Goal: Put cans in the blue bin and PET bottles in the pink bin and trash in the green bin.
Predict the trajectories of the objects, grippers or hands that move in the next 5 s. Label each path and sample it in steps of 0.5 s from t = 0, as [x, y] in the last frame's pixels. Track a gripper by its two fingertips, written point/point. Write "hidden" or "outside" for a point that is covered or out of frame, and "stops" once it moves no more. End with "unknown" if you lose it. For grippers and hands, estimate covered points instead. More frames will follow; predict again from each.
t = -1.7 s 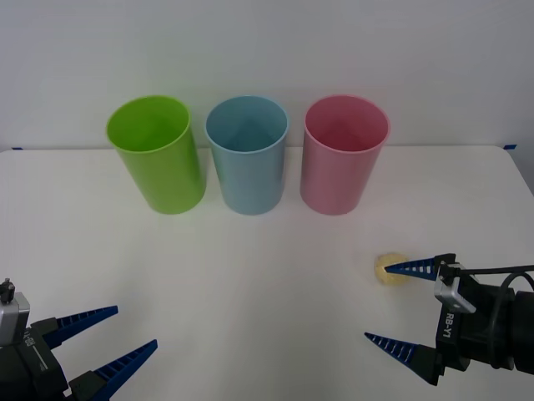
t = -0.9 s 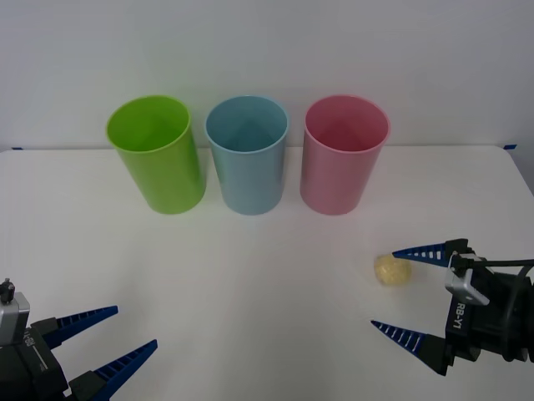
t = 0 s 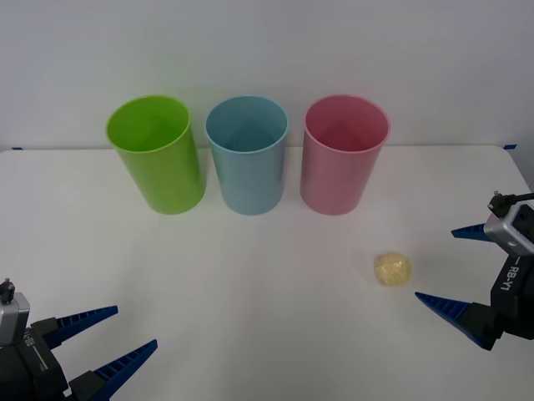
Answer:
robot's right gripper: [422, 293]/[456, 237] [432, 277]/[472, 230] [422, 270]/[460, 232] [407, 266]/[443, 233] [400, 274]/[434, 242] [389, 285]/[423, 253] [378, 282]/[411, 252] [374, 281]/[407, 252] [373, 281]/[406, 252] [375, 281]/[402, 257] [385, 269]/[388, 265]

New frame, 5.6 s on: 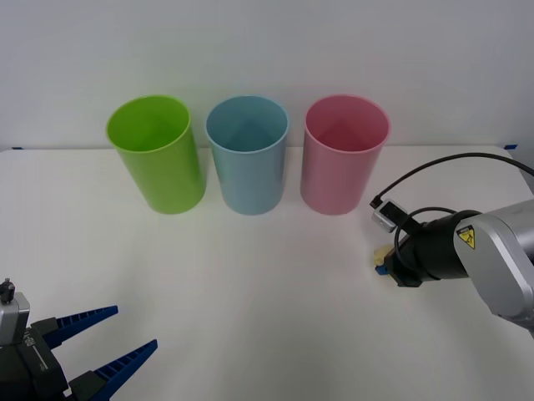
crumpled yellow trash ball: [390, 261] [383, 257] [376, 246] [356, 185] [302, 106] [233, 46] [183, 35] [137, 35] hidden hidden hidden
robot's right gripper: [382, 262]/[384, 260] [377, 273]/[379, 270] [361, 246]/[363, 244] [340, 185]/[342, 183] [285, 104]/[288, 102] [214, 38]/[217, 37] [168, 19]/[171, 19] [125, 33]/[128, 32] [116, 50]/[119, 48] [126, 84]/[129, 82] [137, 102]/[140, 100]

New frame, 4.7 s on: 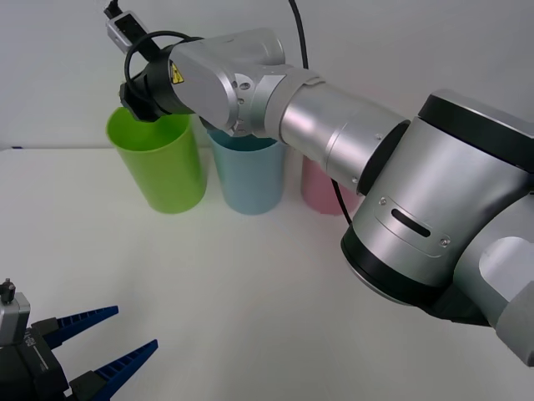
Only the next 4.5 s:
robot's right gripper: [131, 96]/[134, 94] [139, 105]/[142, 103] [127, 106]/[149, 91] [115, 113]/[158, 84] [94, 101]/[141, 72] [97, 42]/[150, 14] [192, 83]/[238, 38] [290, 185]/[324, 124] [346, 274]/[375, 212] [370, 324]/[397, 262]

